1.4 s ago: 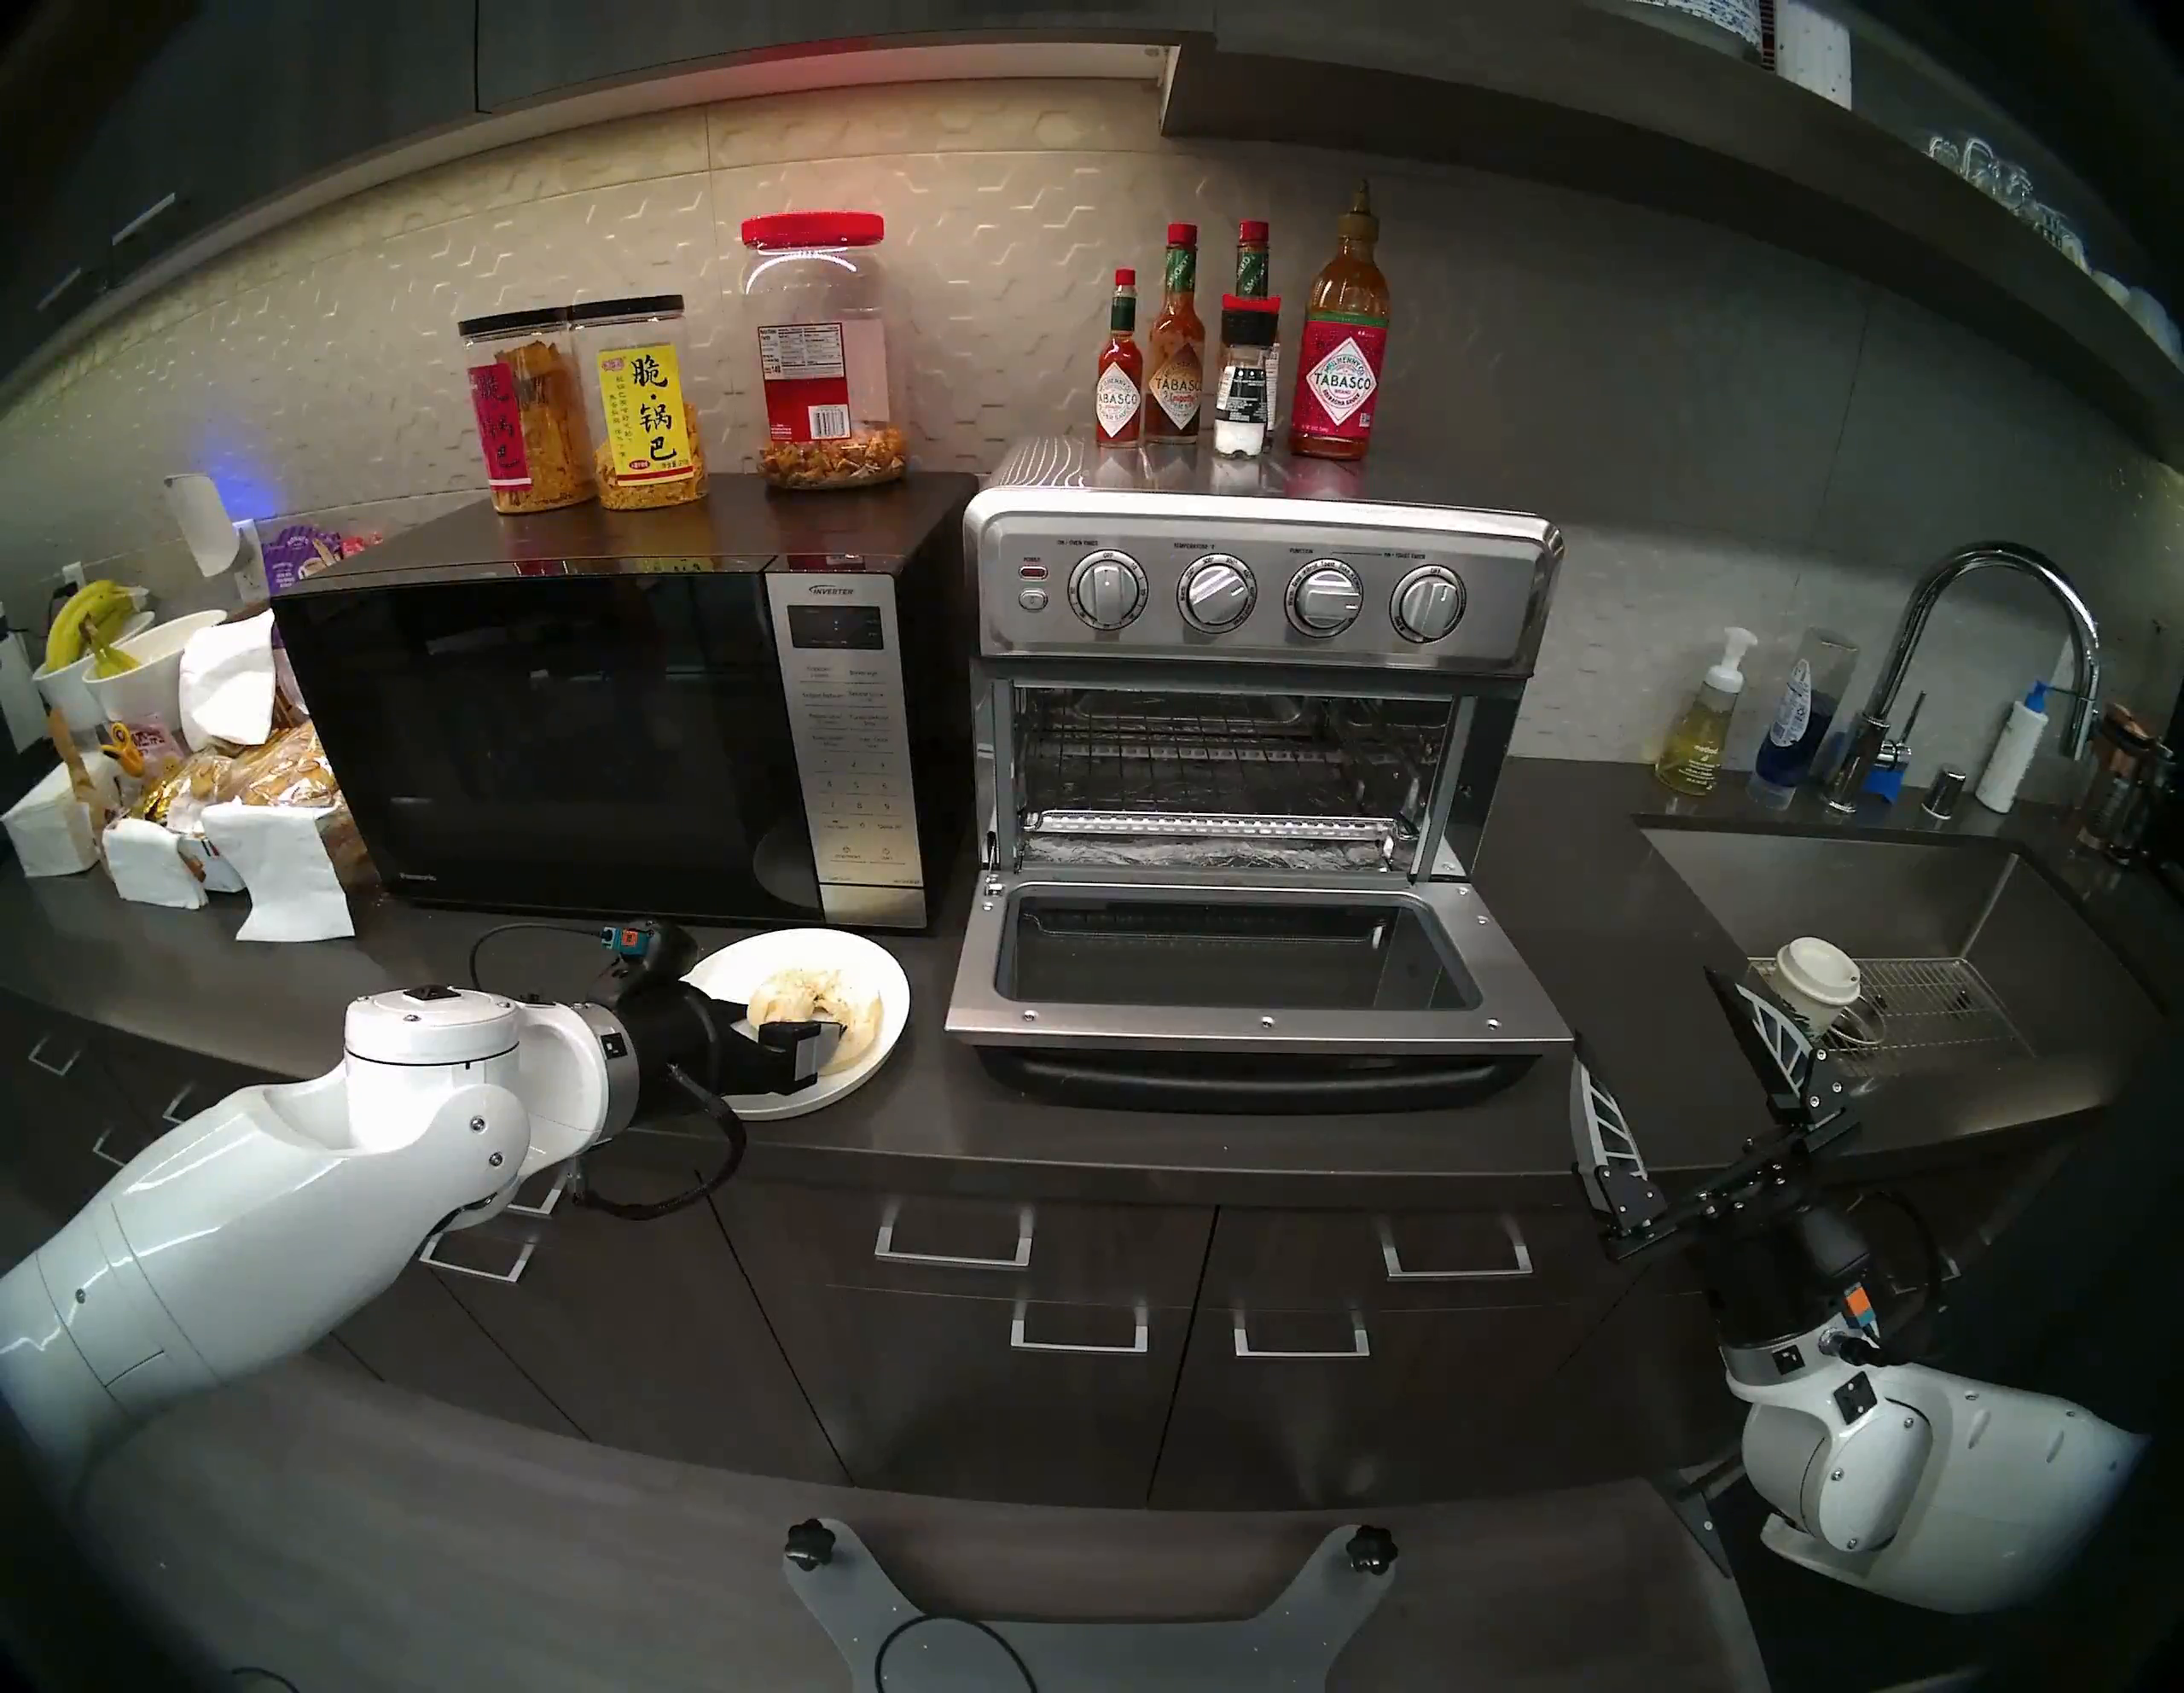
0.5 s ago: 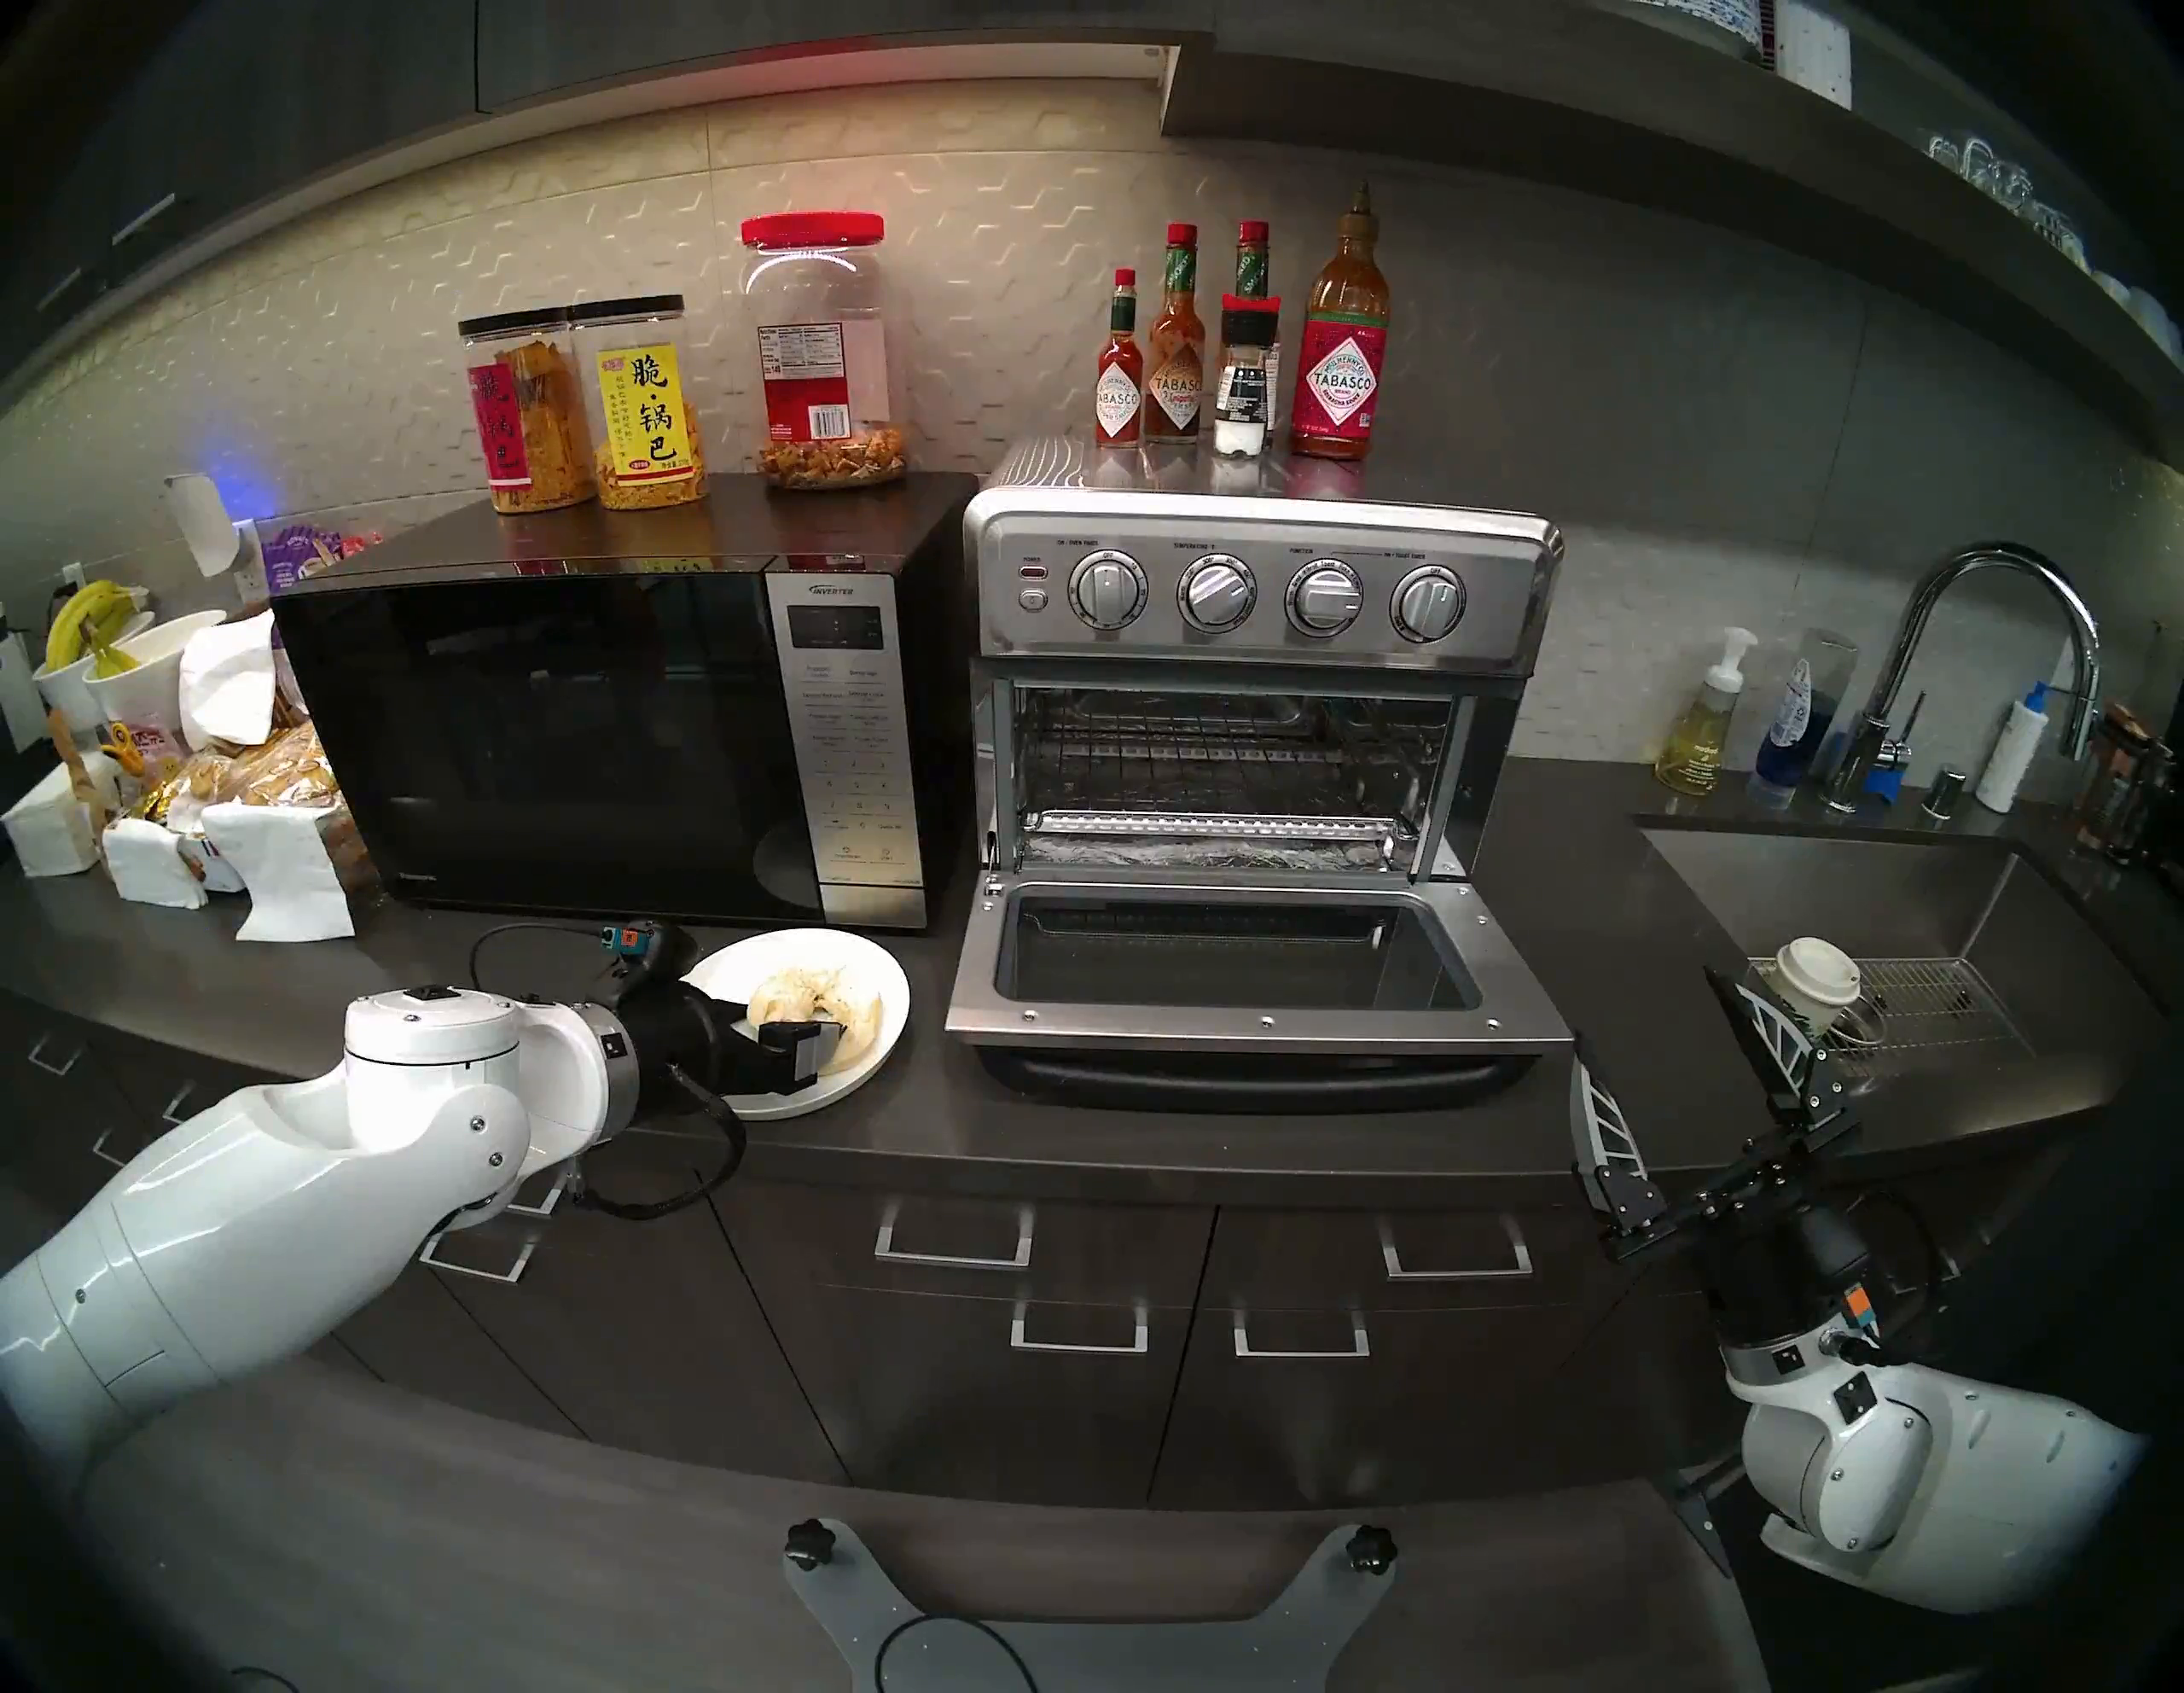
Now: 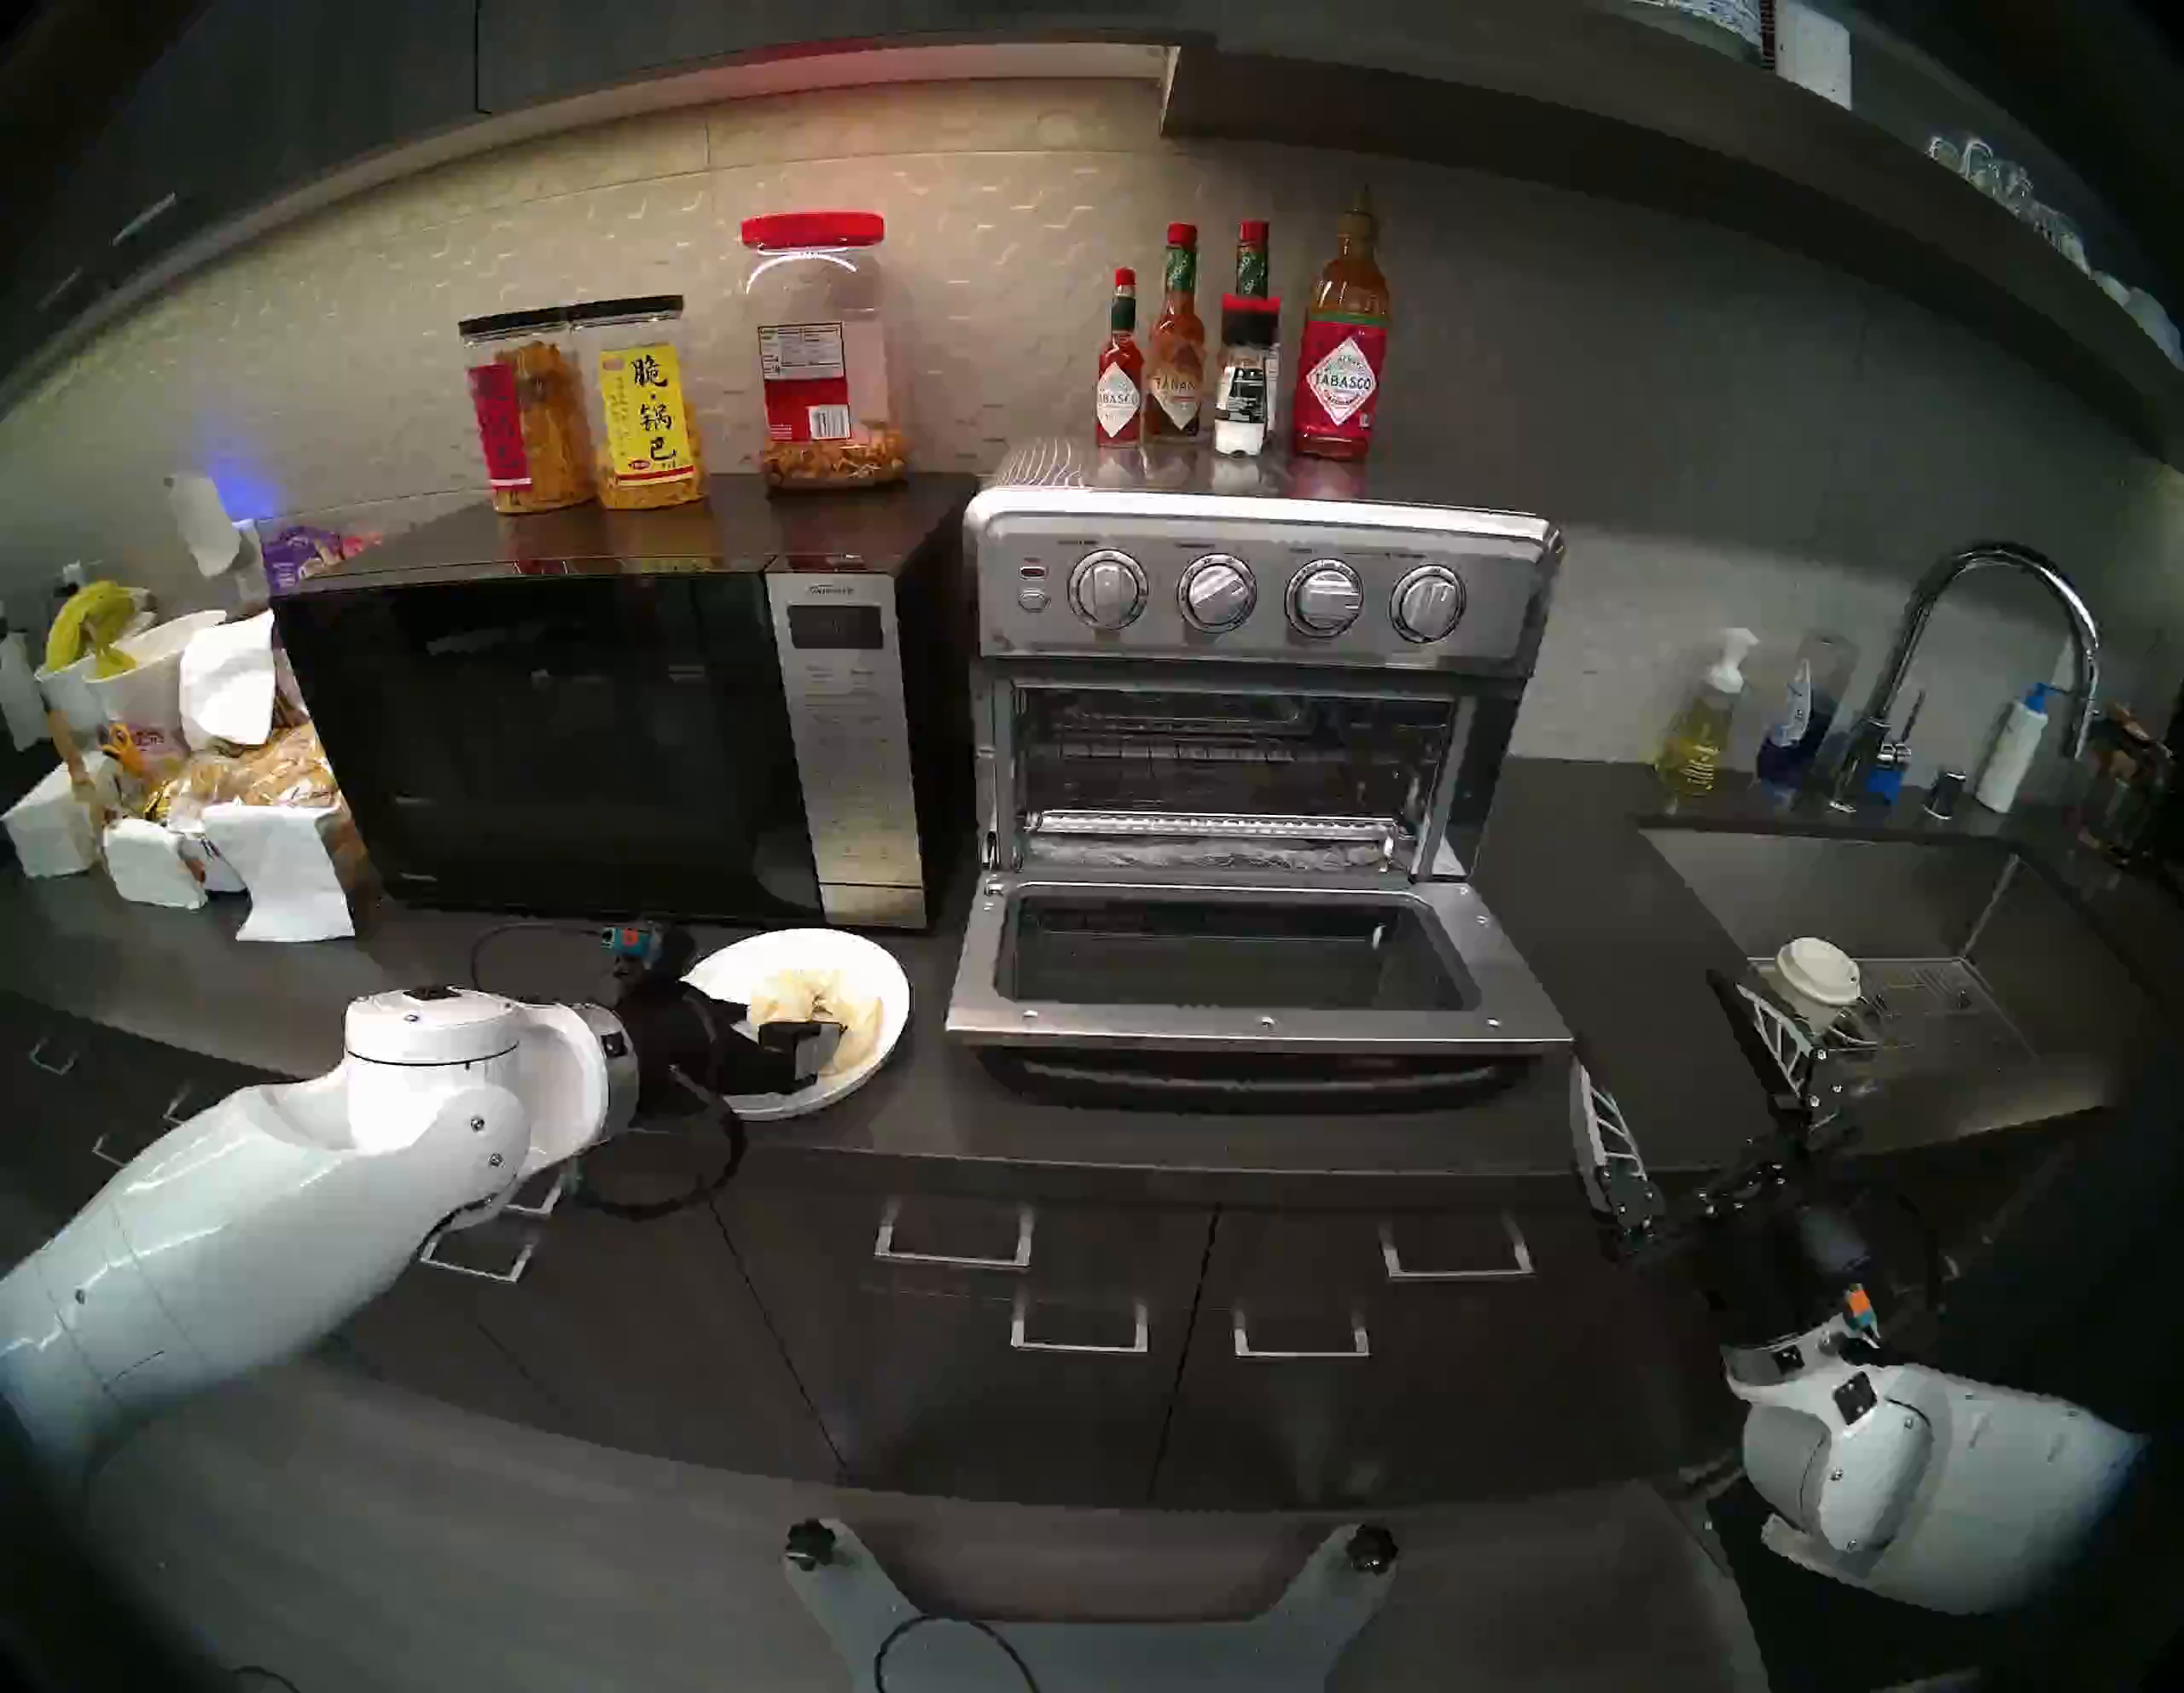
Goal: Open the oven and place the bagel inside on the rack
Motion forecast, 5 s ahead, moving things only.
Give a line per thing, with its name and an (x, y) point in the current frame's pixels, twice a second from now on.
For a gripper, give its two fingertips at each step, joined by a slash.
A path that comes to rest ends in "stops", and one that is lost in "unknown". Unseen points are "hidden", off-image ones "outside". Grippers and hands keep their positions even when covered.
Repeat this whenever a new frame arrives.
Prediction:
robot's left gripper: (752, 1006)/(838, 1023) (753, 1010)/(839, 1028) (753, 1010)/(839, 1028) (753, 1010)/(839, 1028) (753, 1010)/(839, 1028) (753, 1010)/(839, 1028) (753, 1010)/(839, 1028) (753, 1004)/(839, 1022) (747, 909)/(834, 925) (790, 934)/(876, 953) (768, 958)/(854, 983)

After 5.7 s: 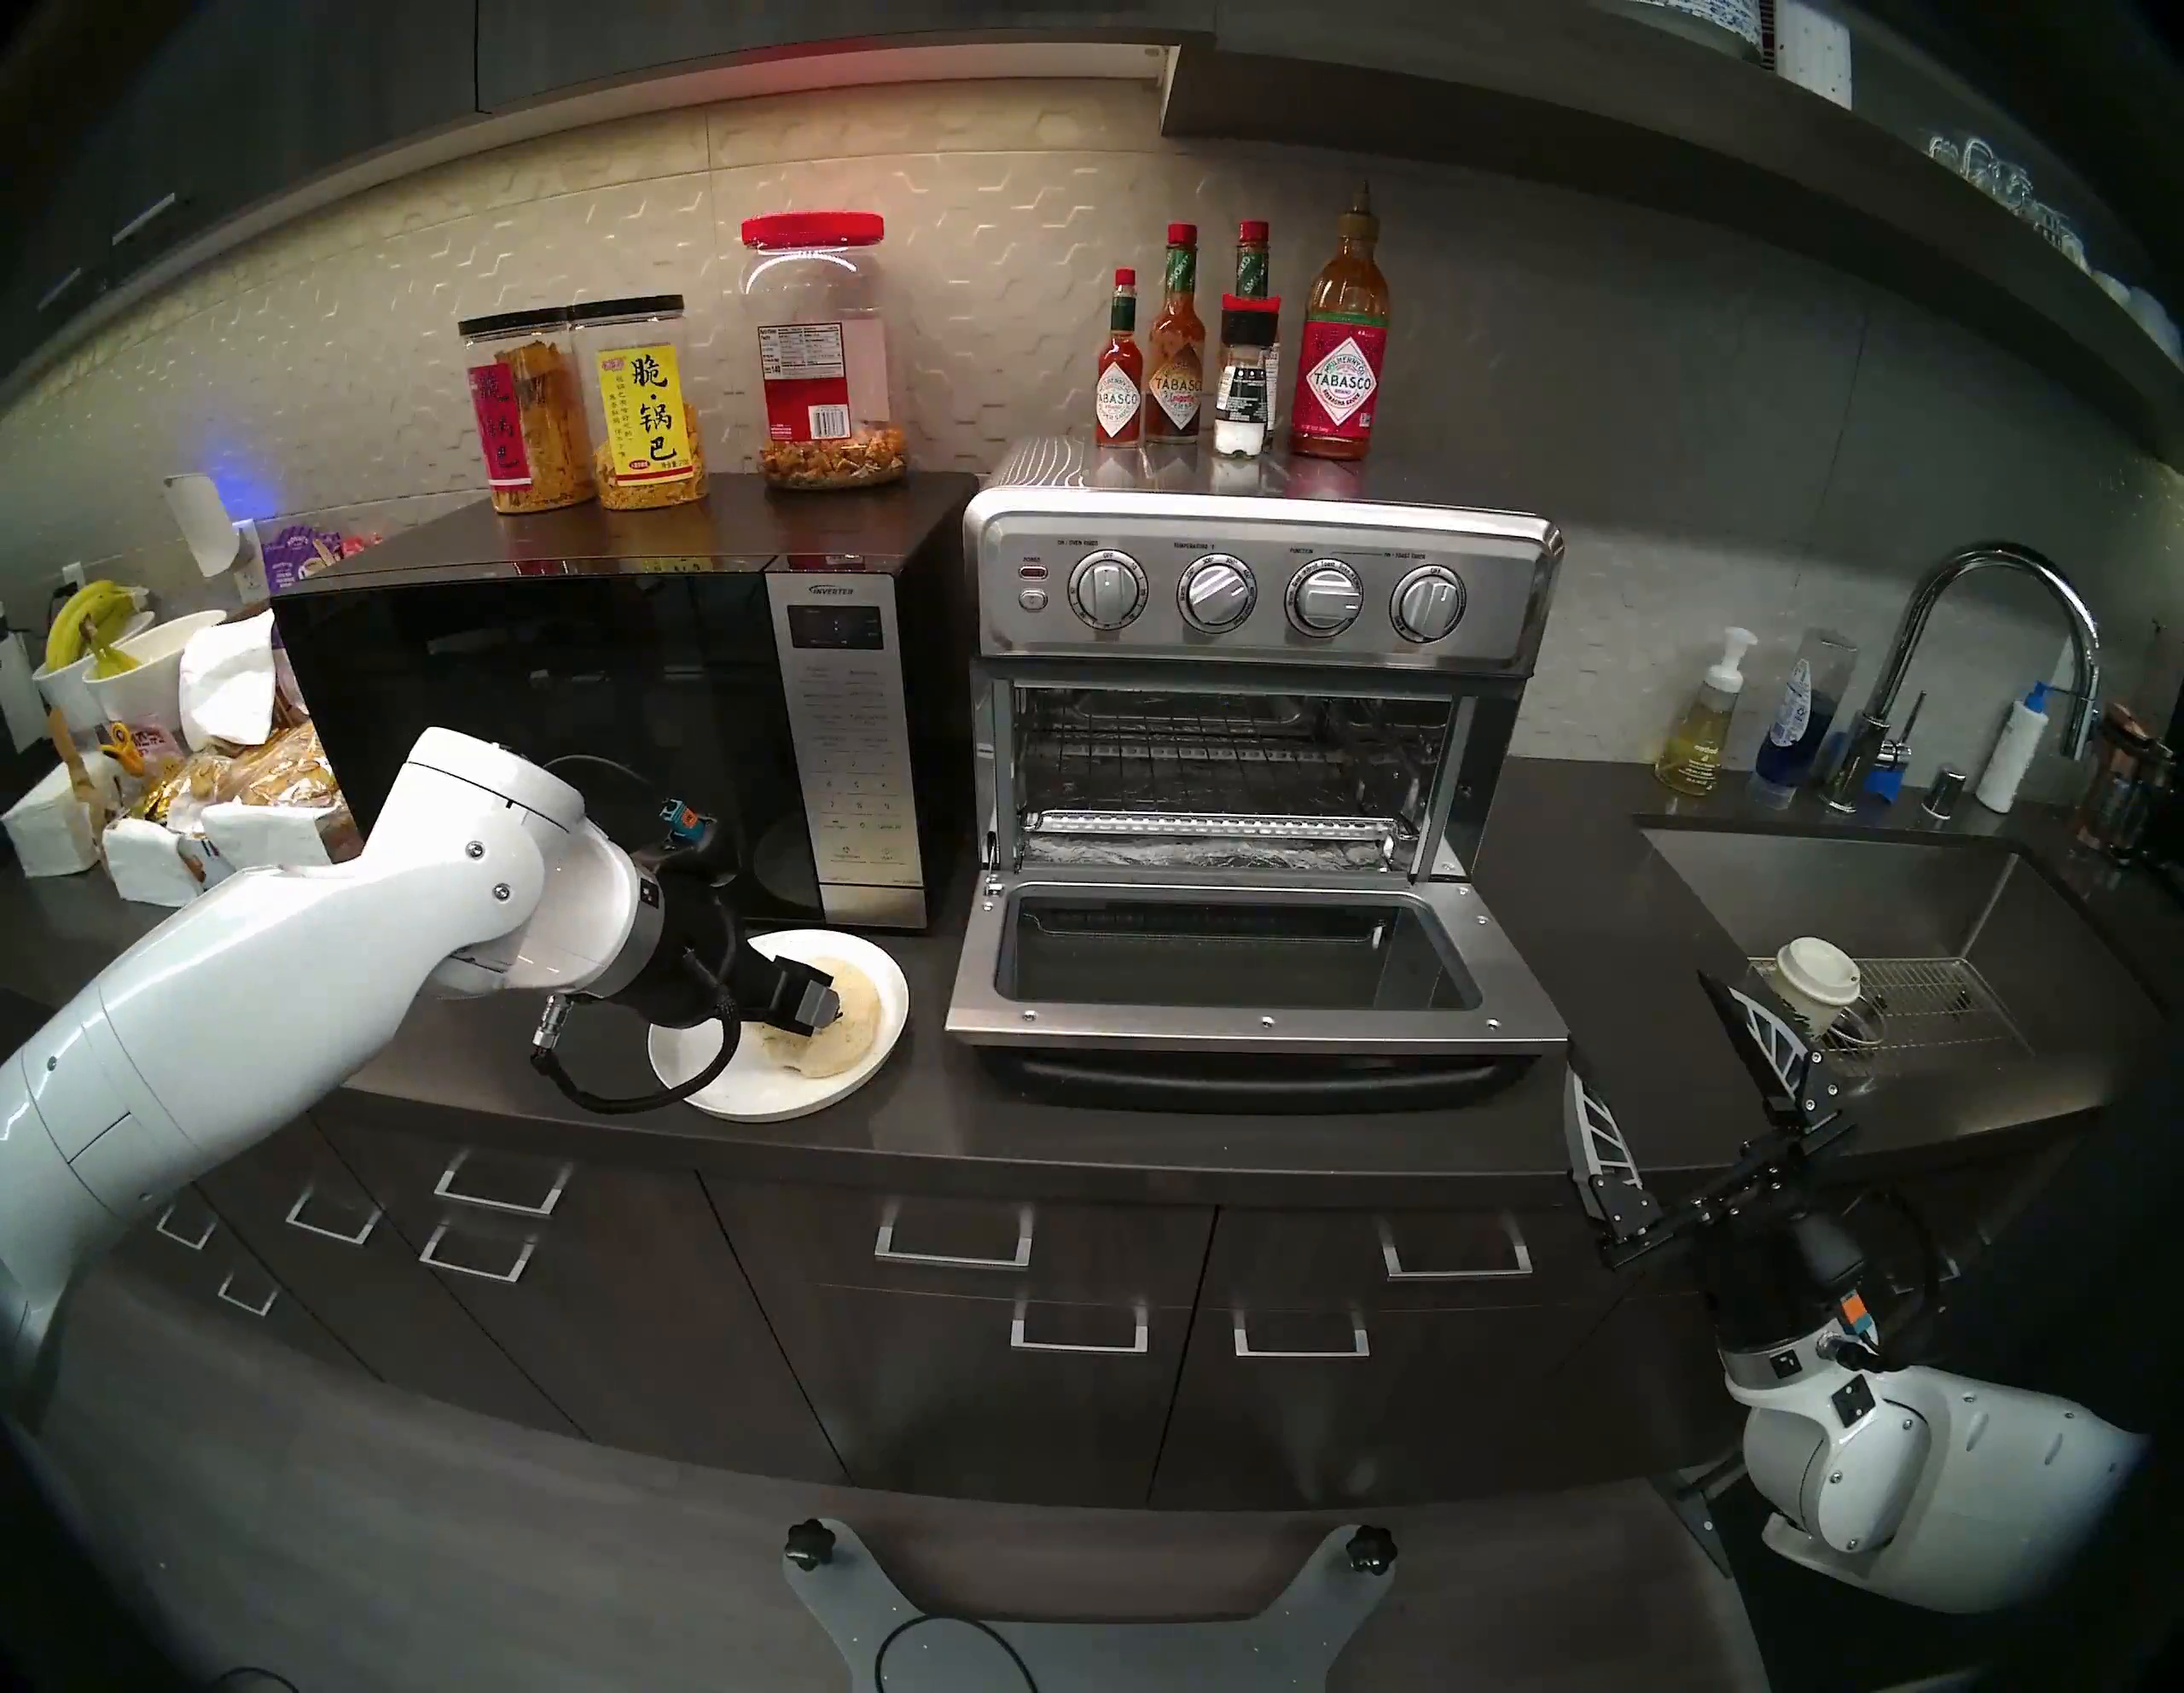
bagel half: (816, 1017) (816, 1017) (816, 1017) (816, 1017) (816, 1017) (816, 1017) (816, 1017) (824, 1010) (833, 1010) (835, 1034) (804, 1074)
robot's left gripper: (745, 980)/(834, 1007) (716, 991)/(808, 1017) (705, 1000)/(798, 1026) (704, 1000)/(798, 1026) (710, 1015)/(803, 1043) (702, 1002)/(795, 1032) (707, 1017)/(799, 1046) (714, 1006)/(804, 1034) (764, 1020)/(814, 1036) (780, 1059)/(796, 1065) (744, 1085)/(756, 1090)

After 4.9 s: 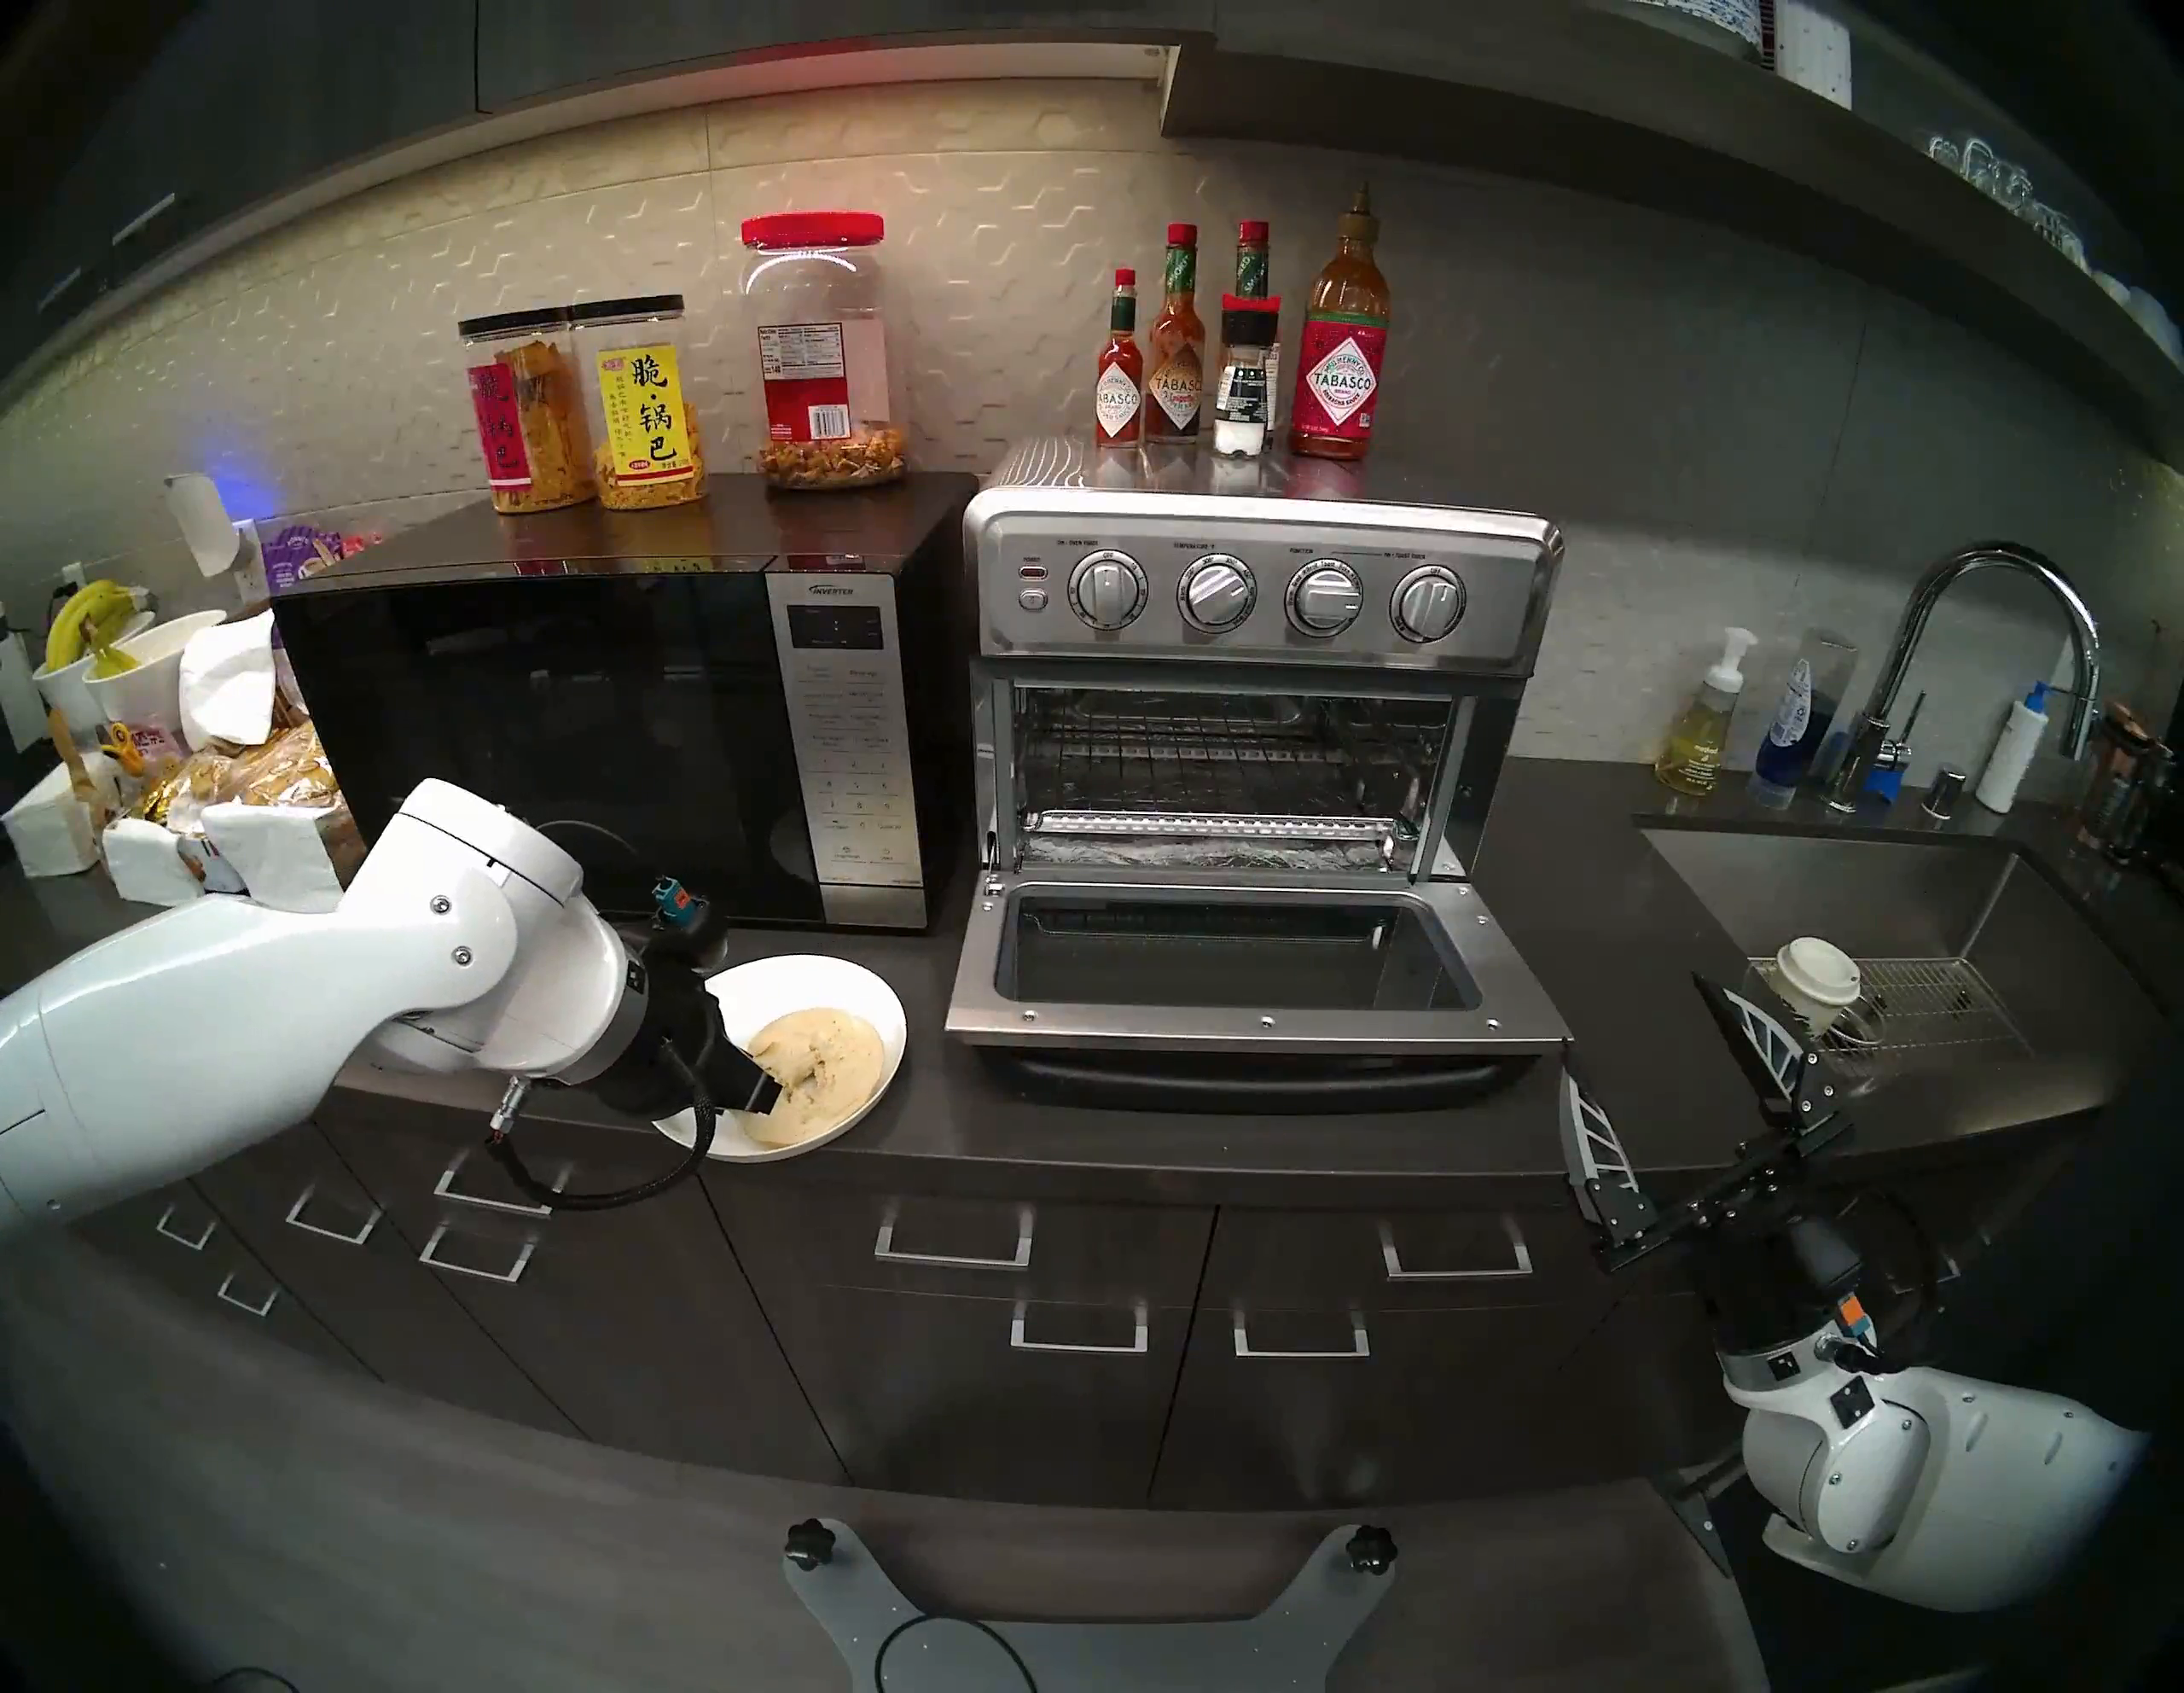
bagel half: (809, 1075) (775, 1065) (775, 1044) (779, 1009) (784, 974) (842, 950) (909, 931) (979, 915) (1061, 911) (1147, 898) (1198, 915)
robot's left gripper: (748, 1086)/(759, 1090) (716, 1072)/(728, 1075) (719, 1044)/(728, 1047) (714, 1022)/(724, 1025) (719, 979)/(729, 981) (772, 953)/(782, 955) (840, 919)/(851, 920) (913, 919)/(923, 920) (995, 898)/(1005, 900) (1091, 896)/(1101, 897) (1147, 908)/(1158, 909)

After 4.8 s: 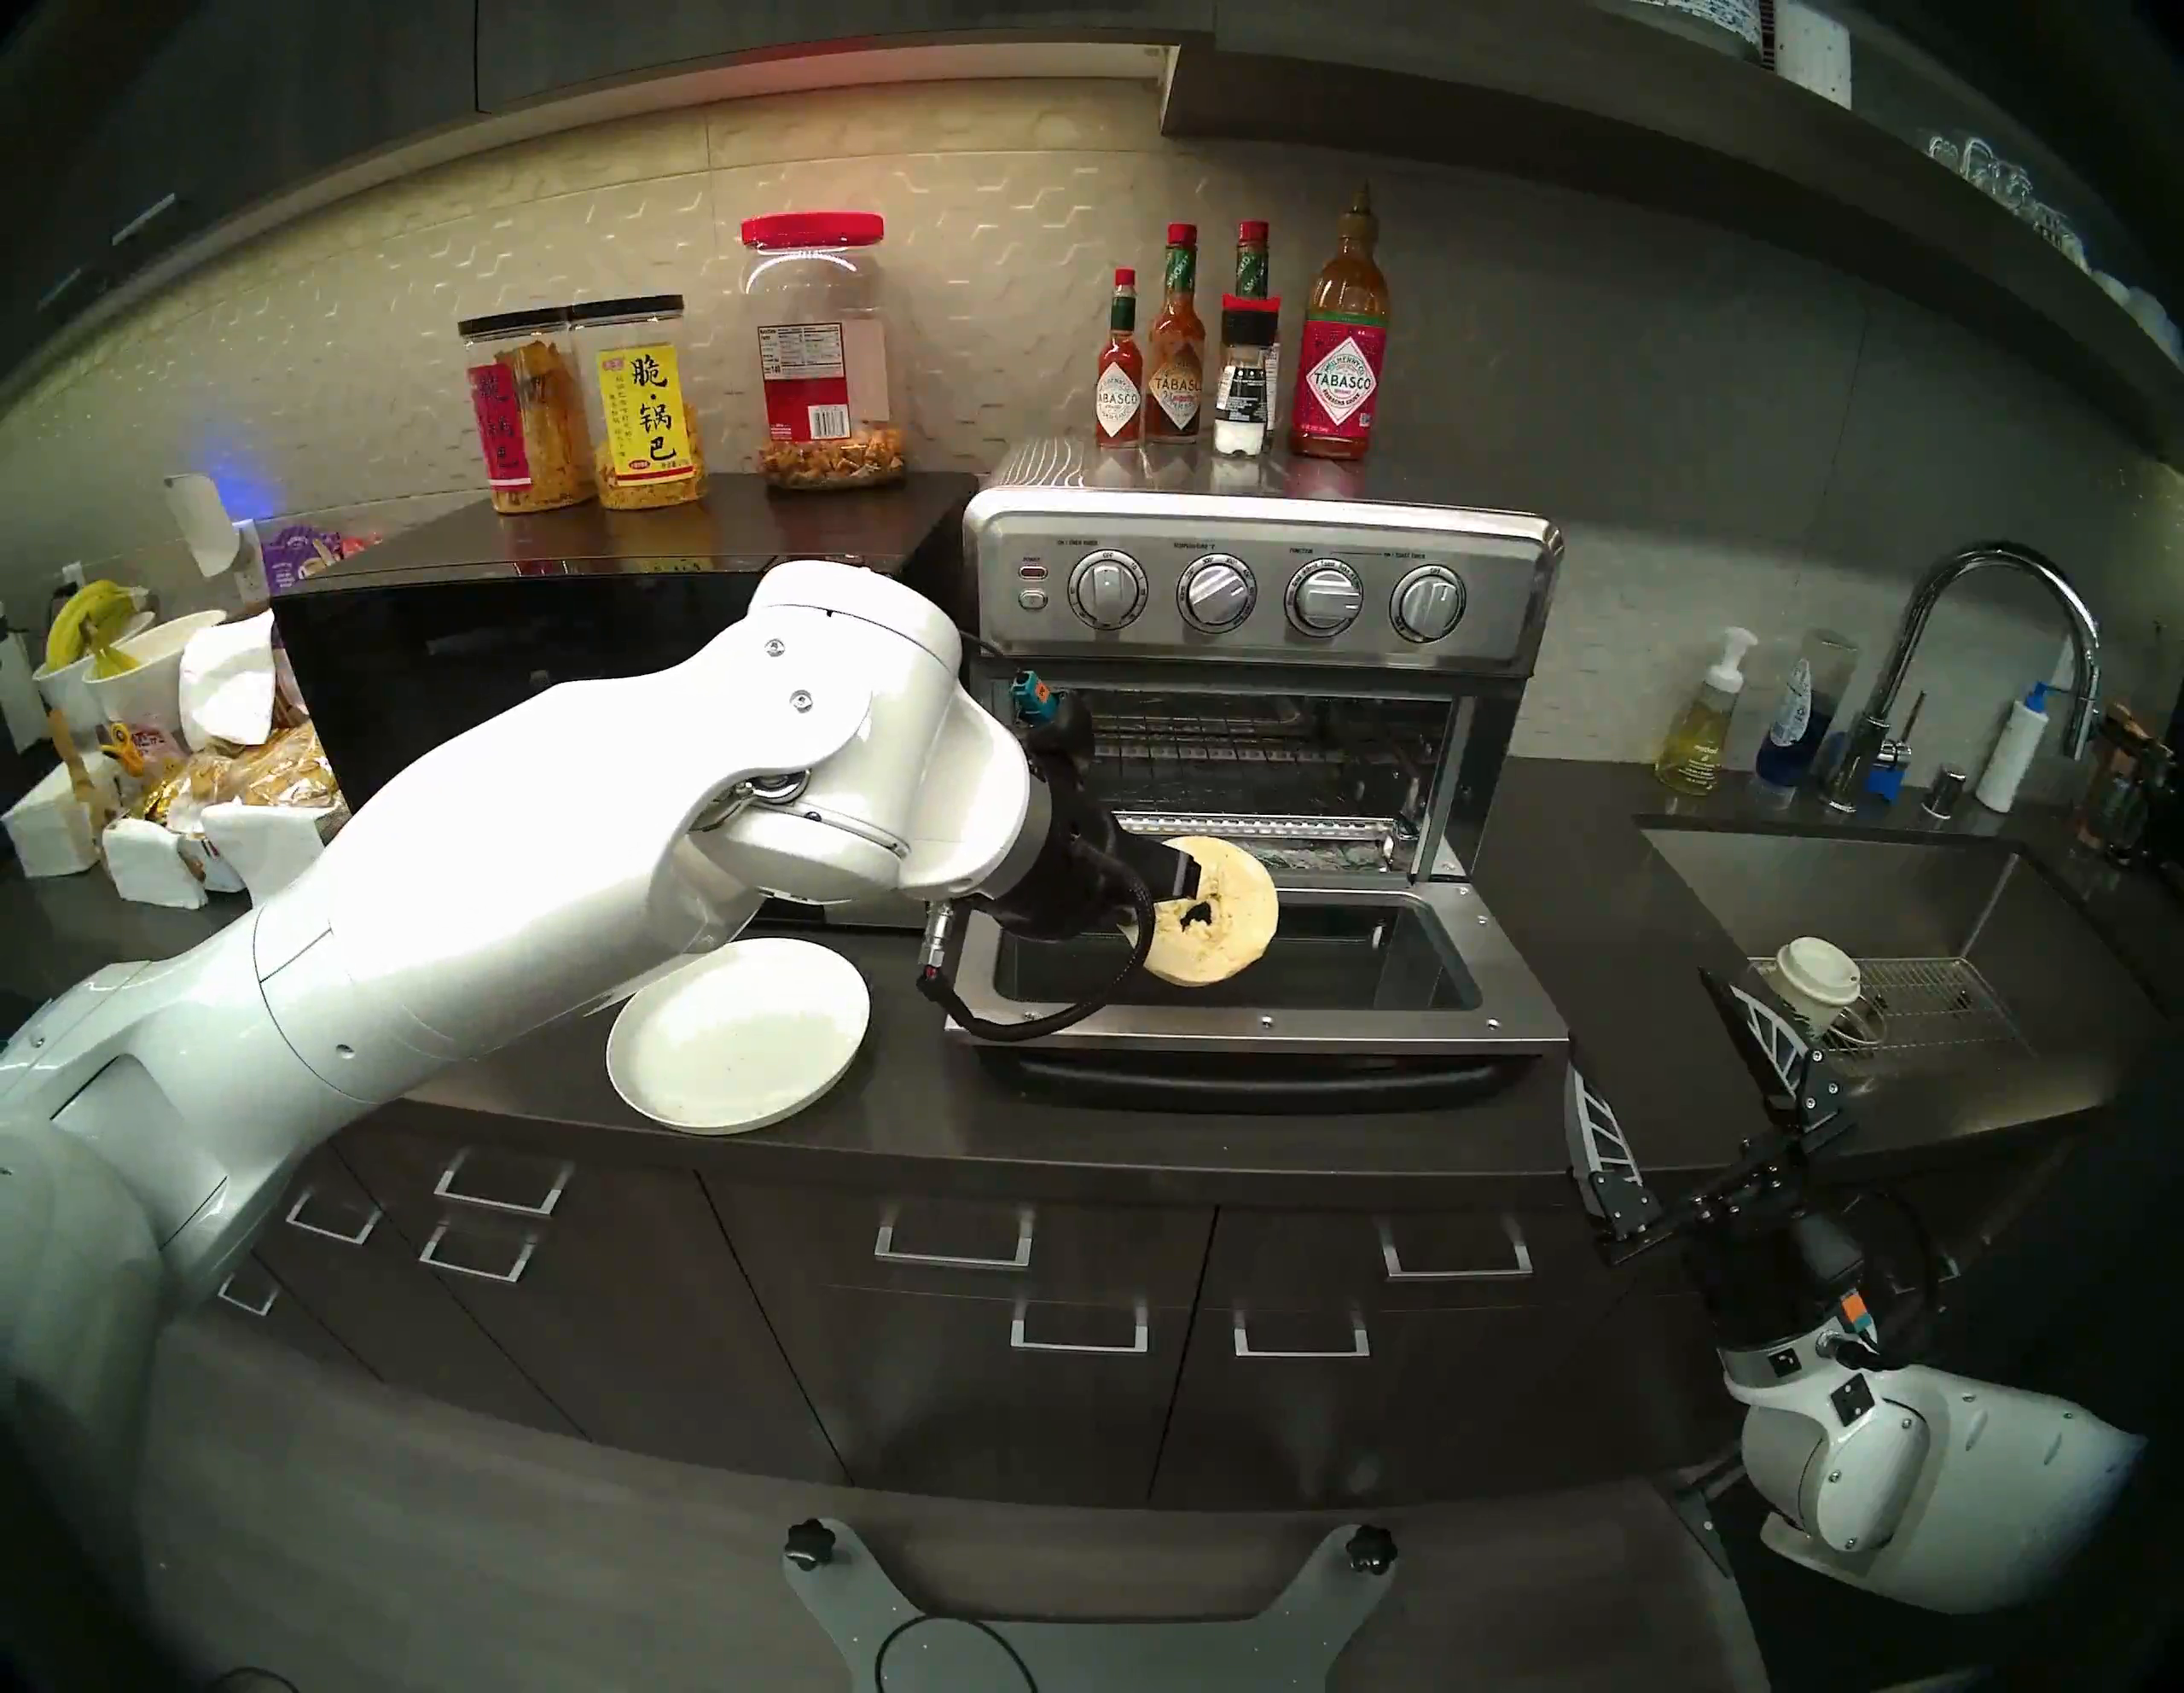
bagel half: (1198, 908) (1198, 925) (1185, 929) (1188, 926) (1213, 910) (1235, 899) stops
robot's left gripper: (1137, 905)/(1147, 906) (1135, 922)/(1145, 923) (1115, 934)/(1125, 935) (1132, 927)/(1142, 927) (1156, 912)/(1166, 914) (1173, 893)/(1183, 894) stops
robot's right gripper: (1699, 979)/(1570, 1045) (1692, 982)/(1564, 1050) (1688, 983)/(1560, 1054) (1700, 919)/(1564, 1001) (1691, 922)/(1554, 1015) (1685, 920)/(1548, 1021) (1672, 913)/(1538, 1023) (1664, 880)/(1540, 999) (1625, 900)/(1509, 1013) (1558, 891)/(1455, 1006) (1510, 890)/(1420, 1001)

